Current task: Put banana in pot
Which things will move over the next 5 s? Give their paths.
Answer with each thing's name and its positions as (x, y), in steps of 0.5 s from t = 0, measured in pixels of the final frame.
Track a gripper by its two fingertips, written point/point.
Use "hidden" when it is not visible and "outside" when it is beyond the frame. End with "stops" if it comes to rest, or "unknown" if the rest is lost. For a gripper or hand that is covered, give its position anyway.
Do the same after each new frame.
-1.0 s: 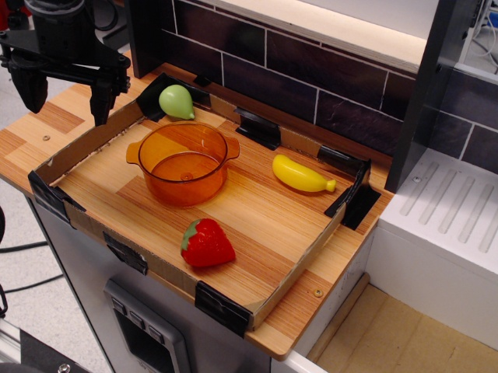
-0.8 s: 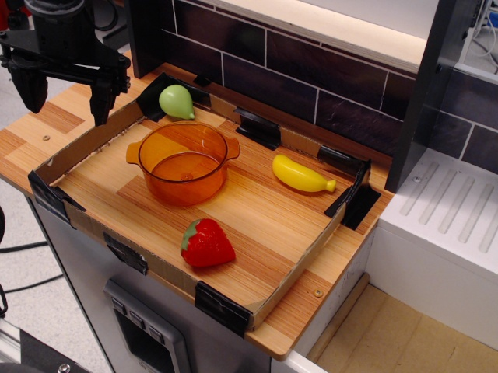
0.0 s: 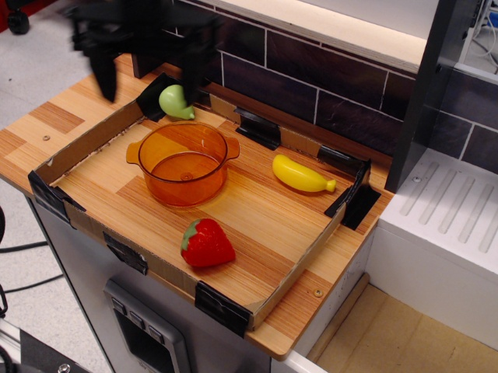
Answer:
yellow toy banana: (302, 175) (302, 175) (302, 175) (302, 175) (302, 175) (300, 178) (299, 187) (291, 136) (209, 99) (175, 117) (171, 140)
black robot gripper: (110, 101)/(189, 105) (195, 118)/(259, 104) (262, 149)/(302, 114) (280, 175)/(312, 138) (291, 197)/(320, 159) (295, 203)/(317, 172) (300, 209)/(314, 187) (285, 158)/(302, 137) (202, 120)/(223, 102) (166, 132)/(190, 115) (156, 147)/(185, 131)

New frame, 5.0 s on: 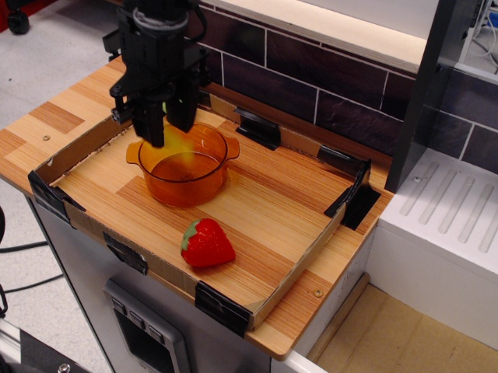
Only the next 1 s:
yellow toy banana: (171, 140) (186, 159) (185, 165)
black robot gripper: (156, 147)/(185, 131) (163, 134)/(205, 112) (169, 106)/(216, 83)

